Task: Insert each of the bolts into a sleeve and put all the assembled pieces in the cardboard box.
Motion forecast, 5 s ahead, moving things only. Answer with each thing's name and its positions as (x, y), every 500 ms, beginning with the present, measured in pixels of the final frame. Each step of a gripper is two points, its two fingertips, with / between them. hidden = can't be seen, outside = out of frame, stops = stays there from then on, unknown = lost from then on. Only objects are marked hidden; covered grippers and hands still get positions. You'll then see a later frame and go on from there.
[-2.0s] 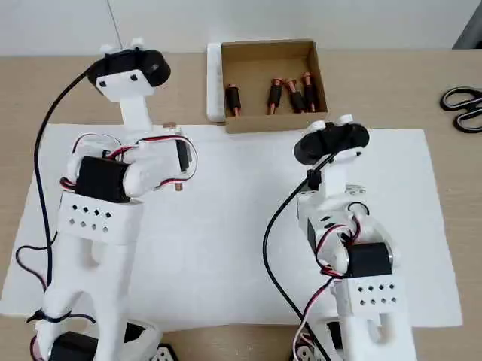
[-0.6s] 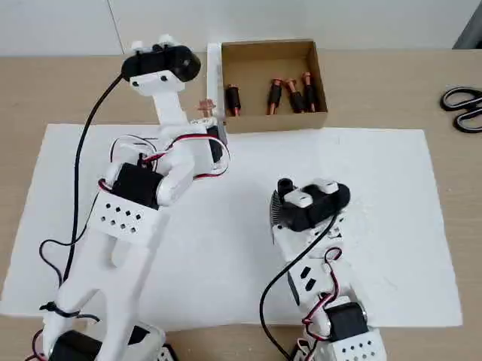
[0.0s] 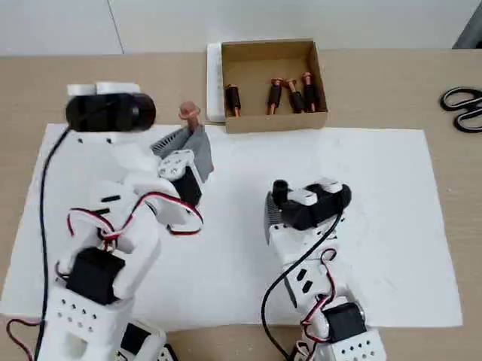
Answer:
copper bolt: (200, 138) (233, 165) (236, 169) (239, 173) (242, 177) (242, 191) (242, 200) (246, 209) (262, 205) (274, 195) hidden
black sleeve: (281, 193) (259, 202) (256, 206) (253, 210) (249, 214) (249, 214) (249, 214) (251, 214) (263, 203) (274, 168) (272, 106)
left gripper: (189, 127)/(202, 125) (224, 154)/(236, 153) (228, 157)/(240, 157) (232, 161)/(244, 161) (236, 164)/(247, 165) (236, 179)/(247, 181) (235, 189)/(246, 192) (230, 191)/(247, 199) (180, 183)/(203, 187) (135, 180)/(158, 176) (137, 189)/(158, 185)
right gripper: (270, 193)/(289, 189) (249, 203)/(267, 198) (246, 208)/(264, 201) (243, 213)/(261, 205) (240, 217)/(258, 208) (240, 217)/(258, 208) (241, 217)/(258, 209) (242, 217)/(259, 208) (252, 202)/(271, 194) (262, 164)/(282, 159) (262, 107)/(281, 103)

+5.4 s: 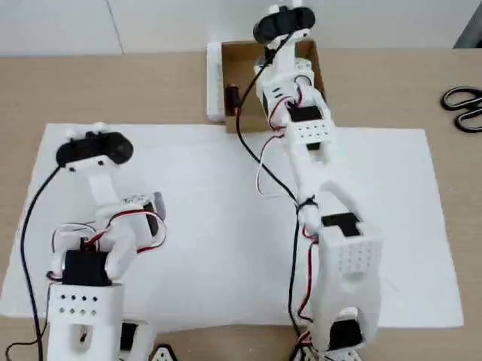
black sleeve: (271, 57) (259, 71) hidden hidden hidden hidden (262, 88) stops
left gripper: (139, 196)/(159, 193) (140, 199)/(160, 196) (140, 199)/(160, 196) (140, 199)/(159, 196) (139, 200)/(156, 197) (138, 200)/(153, 198) (139, 200)/(152, 200) (148, 201)/(158, 201) (154, 202)/(163, 202) stops
right gripper: (261, 62)/(280, 58) (250, 79)/(269, 74) (245, 86)/(268, 81) (248, 71)/(273, 66) (277, 100)/(306, 96) (307, 129)/(340, 125) (329, 156)/(364, 153) (323, 178)/(350, 175) (318, 196)/(338, 193) (318, 199)/(334, 196) (318, 202)/(329, 200)

